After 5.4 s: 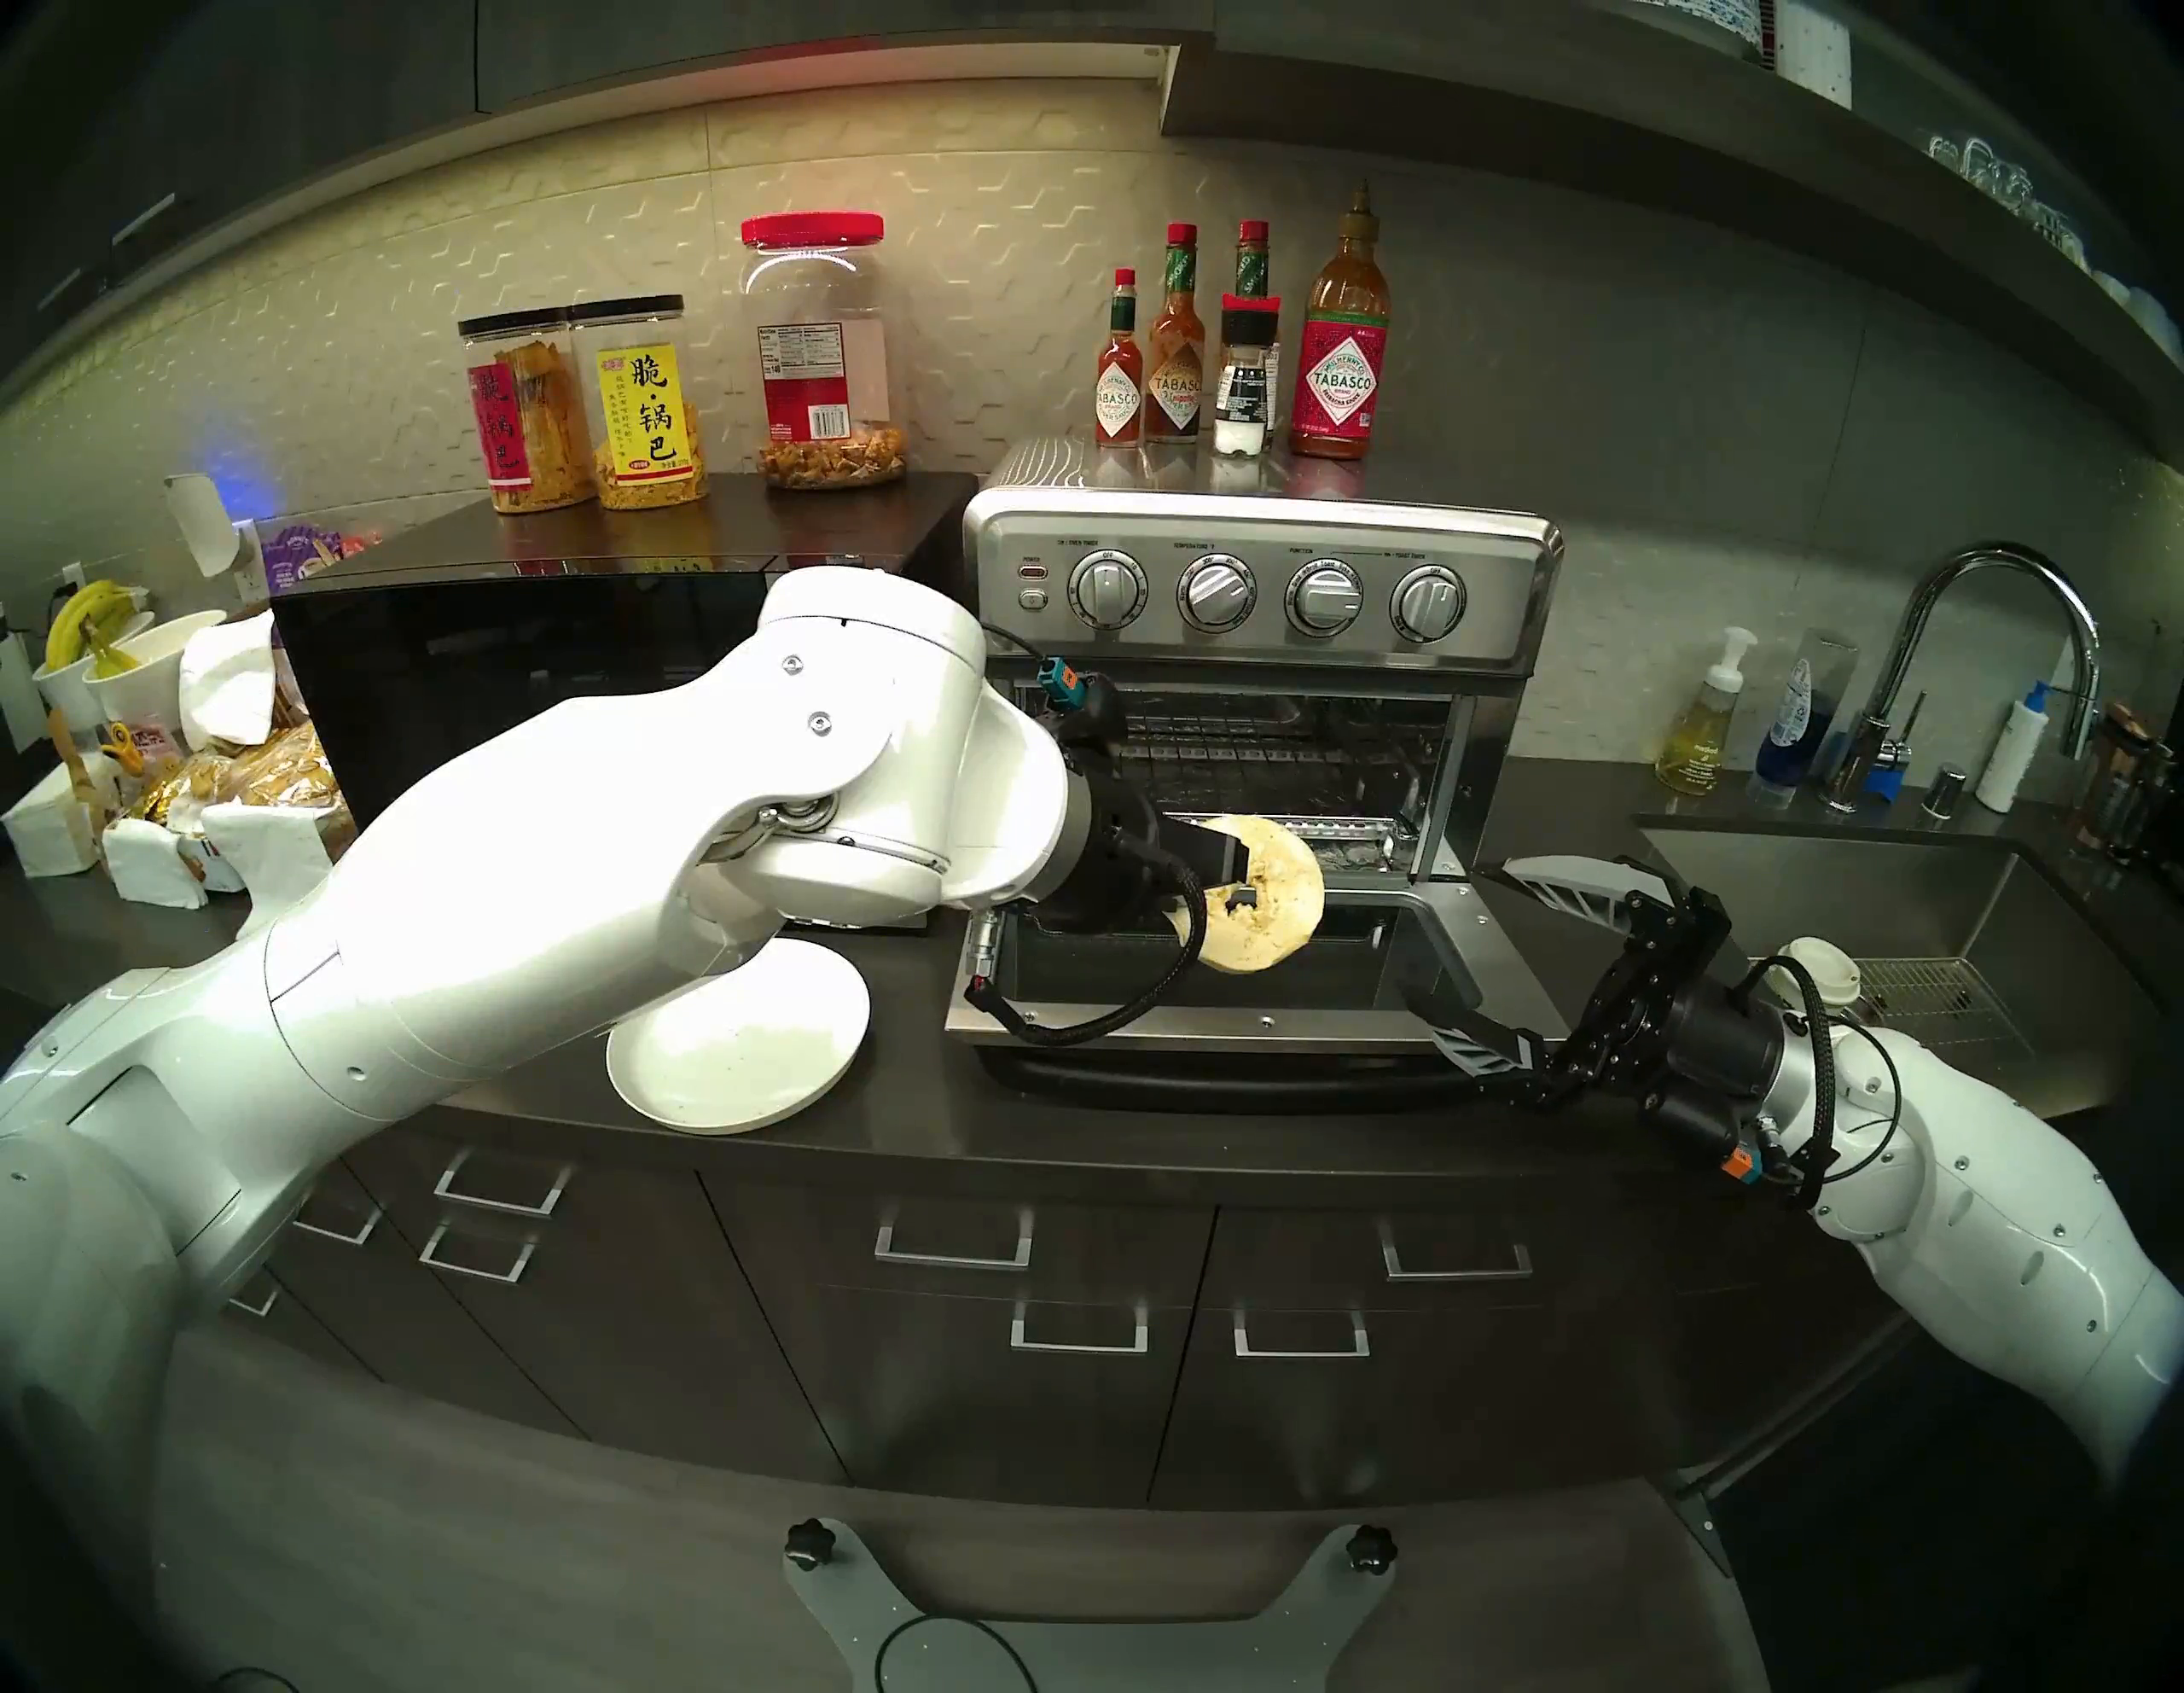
robot's right gripper: (1485, 872)/(1405, 983) (1430, 876)/(1366, 984) (1401, 861)/(1341, 967) (1391, 843)/(1332, 949) (1376, 858)/(1328, 961) (1360, 855)/(1315, 957) (1349, 850)/(1303, 952) (1341, 864)/(1301, 963) (1334, 859)/(1293, 958) (1318, 851)/(1277, 950) (1299, 876)/(1281, 918)

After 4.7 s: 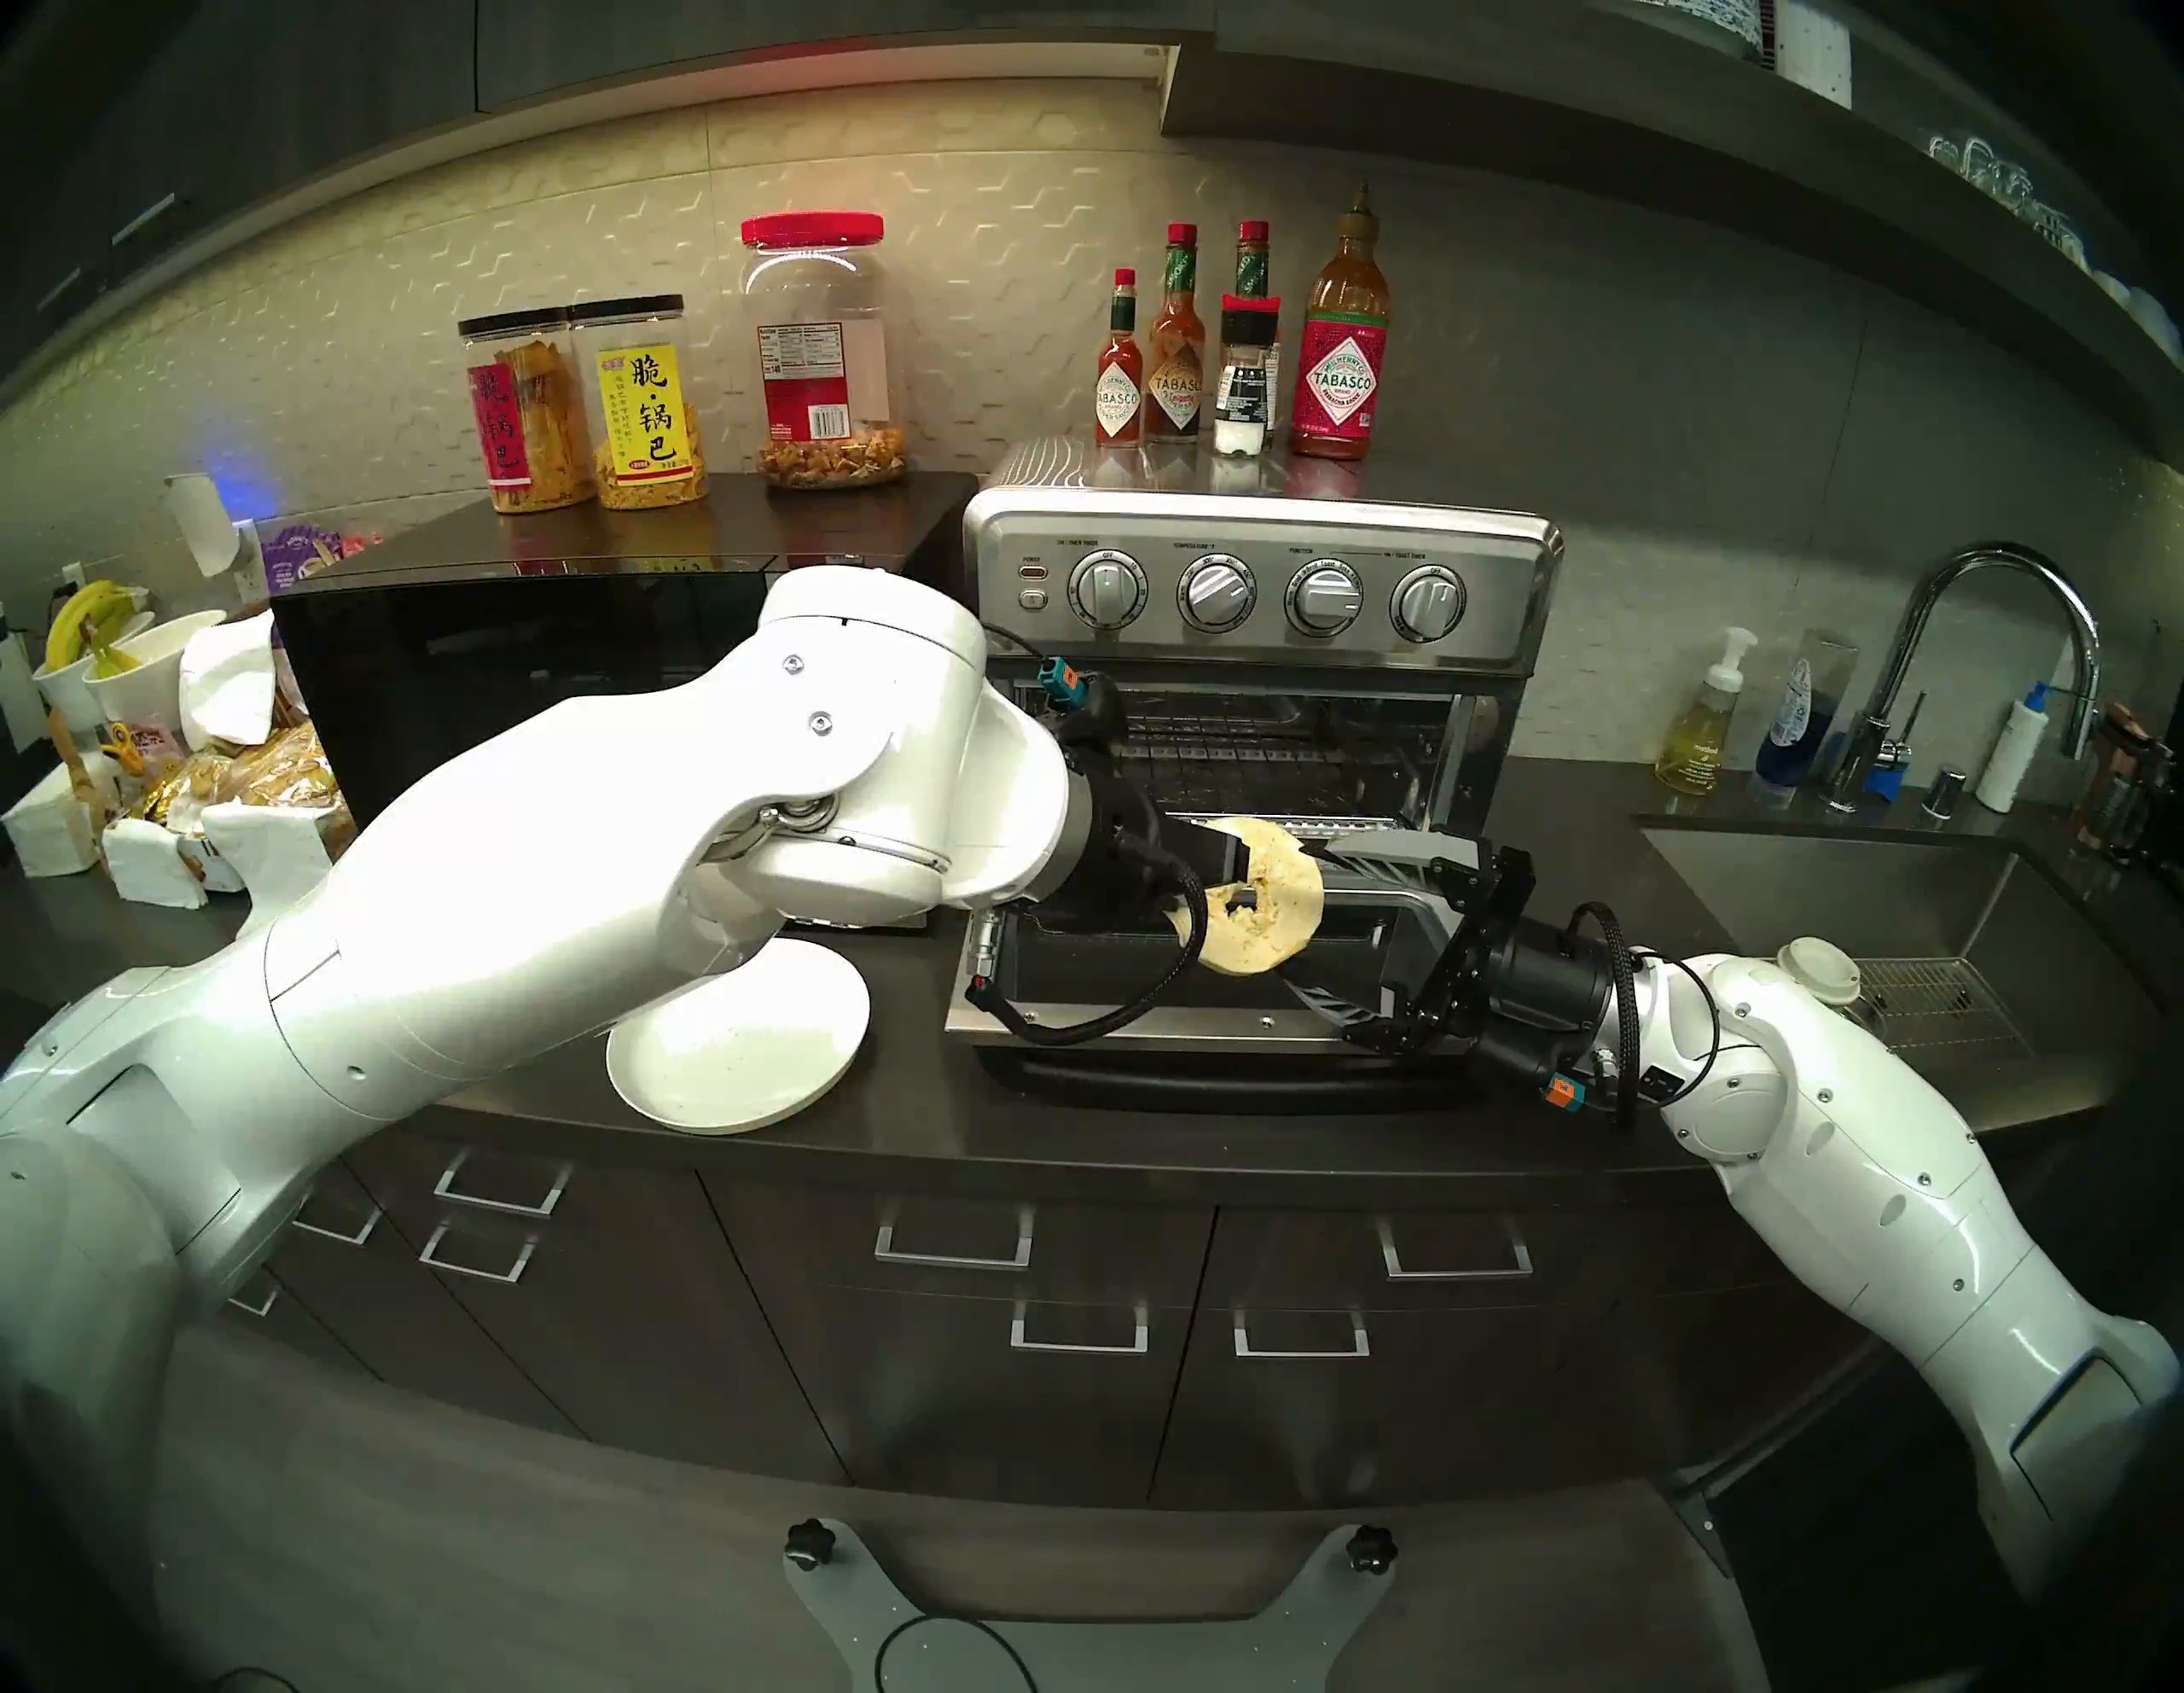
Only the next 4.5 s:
bagel half: (1246, 894) (1246, 874) (1249, 870) (1246, 877) (1246, 901) (1264, 876) (1283, 850) (1272, 824) (1263, 814) (1256, 809)
robot's left gripper: (1182, 887)/(1192, 888) (1182, 885)/(1192, 885) (1183, 883)/(1194, 883) (1176, 890)/(1186, 891) (1101, 921)/(1152, 930) (1014, 954)/(1130, 972) (973, 976)/(1087, 992) (968, 988)/(1083, 1005) (875, 1035)/(994, 1056) (756, 1033)/(881, 1058)
robot's right gripper: (1314, 848)/(1272, 948) (1298, 877)/(1283, 911) (1299, 878)/(1290, 899) (1297, 880)/(1288, 900) (1295, 880)/(1286, 898) (1314, 862)/(1305, 878) (1344, 835)/(1335, 849) (1324, 802)/(1319, 810) stops

